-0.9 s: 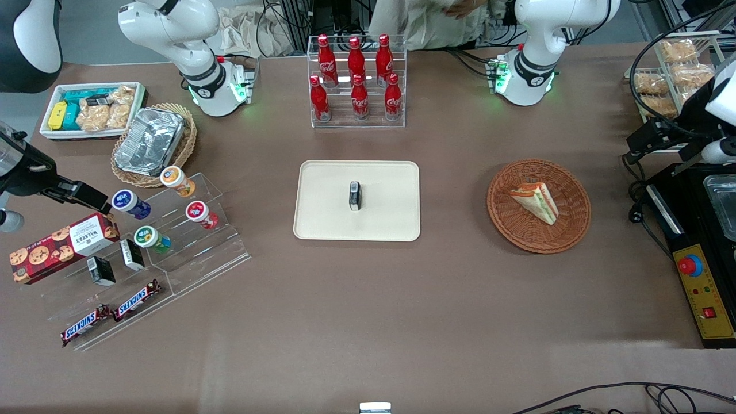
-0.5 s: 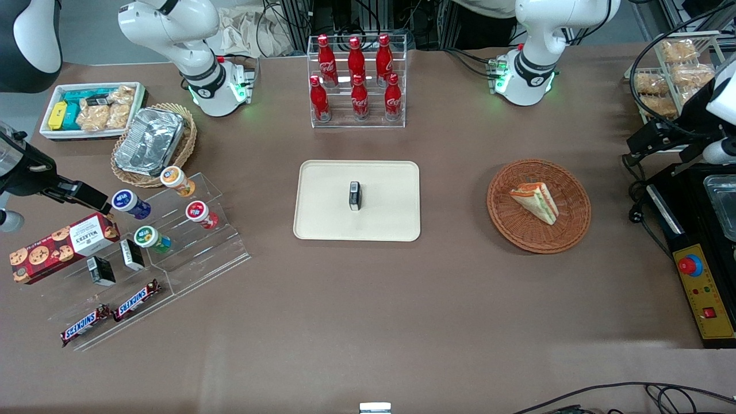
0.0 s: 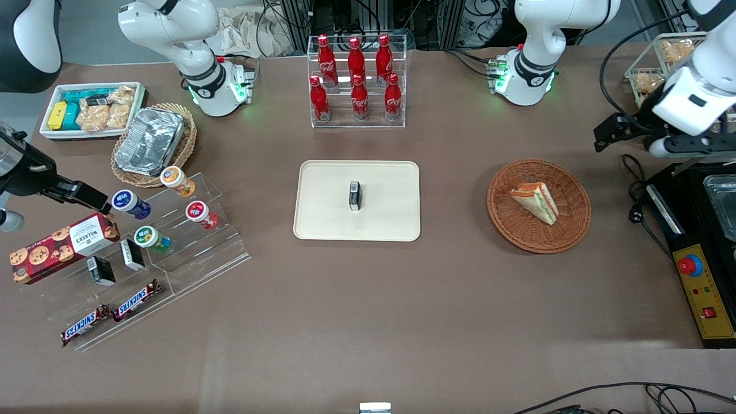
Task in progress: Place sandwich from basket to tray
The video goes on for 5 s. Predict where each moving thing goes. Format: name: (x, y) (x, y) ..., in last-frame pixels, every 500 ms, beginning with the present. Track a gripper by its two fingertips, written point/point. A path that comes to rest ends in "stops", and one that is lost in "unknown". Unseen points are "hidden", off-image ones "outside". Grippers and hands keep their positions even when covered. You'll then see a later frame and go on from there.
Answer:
wrapped triangular sandwich: (536, 201) (536, 201) (536, 201) (536, 201) (536, 201) (541, 197) (546, 193) (546, 186) (541, 177) (535, 168) (495, 173)
gripper: (597, 149)/(640, 147) (575, 151)/(610, 142) (551, 173)/(579, 157) (543, 191)/(565, 171) (532, 200)/(551, 179) (528, 200)/(546, 180) (534, 194)/(539, 188) (559, 176)/(564, 171) (587, 146)/(593, 144) (562, 142)/(569, 140) (487, 149)/(493, 148)

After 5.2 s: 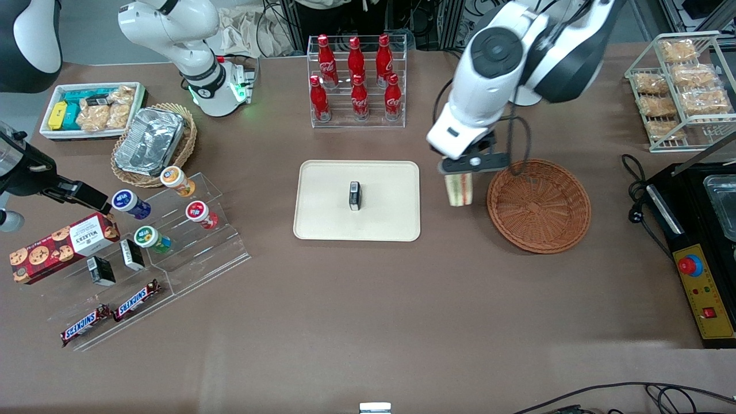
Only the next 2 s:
wrapped triangular sandwich: (459, 182) (413, 191) (401, 204) stops
gripper: (454, 157)/(461, 157) (402, 169)/(408, 169) (394, 186)/(399, 186) (393, 190)/(407, 190) (414, 186)/(448, 179)

